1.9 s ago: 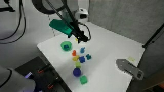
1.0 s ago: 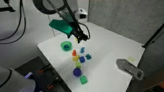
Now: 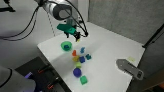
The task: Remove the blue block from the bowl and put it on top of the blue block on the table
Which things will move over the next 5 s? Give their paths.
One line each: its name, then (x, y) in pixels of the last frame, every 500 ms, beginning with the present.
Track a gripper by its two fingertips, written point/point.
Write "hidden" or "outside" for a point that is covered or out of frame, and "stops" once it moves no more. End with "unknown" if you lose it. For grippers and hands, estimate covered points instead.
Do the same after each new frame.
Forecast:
gripper: (76, 41)/(68, 38) (73, 43)/(66, 40) (71, 43)/(65, 40) (69, 43)/(64, 40) (67, 46)/(63, 42) (67, 46)/(63, 43) (67, 47)/(63, 44) (67, 48)/(63, 44) (67, 48)/(63, 45) stops

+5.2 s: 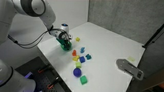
dark blue block: (66, 47) (66, 46) (66, 44) (67, 42) (72, 44) (77, 48) (80, 54) (82, 56) (82, 58) stops
gripper: (68, 49)/(65, 45) (67, 48)/(65, 46) (67, 45)/(65, 43) (68, 42)/(66, 40) (73, 43)/(71, 41) (78, 49)/(76, 46) (81, 54)/(79, 52) (83, 58)/(81, 55) stops

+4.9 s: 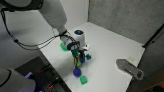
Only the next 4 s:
gripper: (83, 58)/(81, 55) (83, 59)/(81, 55) (84, 57)/(81, 52) (82, 51)/(78, 46) (77, 48)/(73, 44) (69, 47)/(64, 42) (64, 45)/(59, 40) (61, 39)/(56, 35) (61, 37)/(55, 34)

